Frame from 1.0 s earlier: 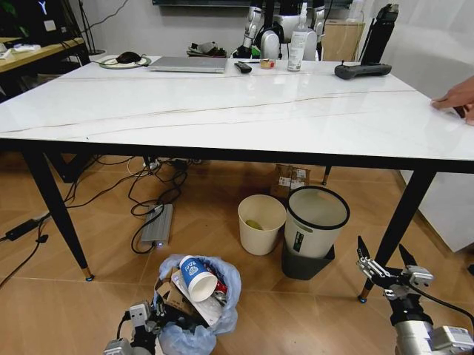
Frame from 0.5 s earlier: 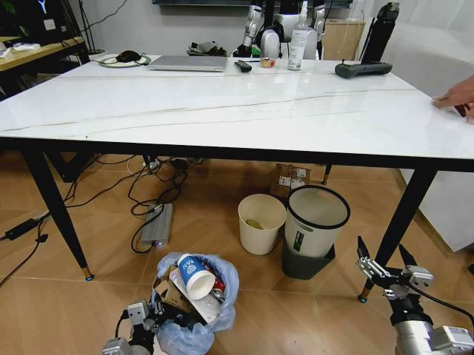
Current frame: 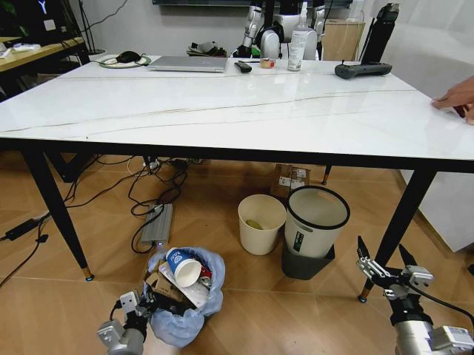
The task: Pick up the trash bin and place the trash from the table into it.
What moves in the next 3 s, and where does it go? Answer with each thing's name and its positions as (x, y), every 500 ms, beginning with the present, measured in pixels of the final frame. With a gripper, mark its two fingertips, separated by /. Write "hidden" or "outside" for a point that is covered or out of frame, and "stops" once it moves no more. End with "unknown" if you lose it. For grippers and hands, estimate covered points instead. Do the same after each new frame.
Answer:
blue and white paper cup: (183, 267) (182, 269) (188, 271) stops
robot's left gripper: (152, 283)/(152, 283) (153, 287)/(153, 287) (154, 286)/(155, 286) (153, 287)/(155, 286) (145, 296)/(159, 290) (122, 302)/(152, 294) (82, 255)/(121, 250)

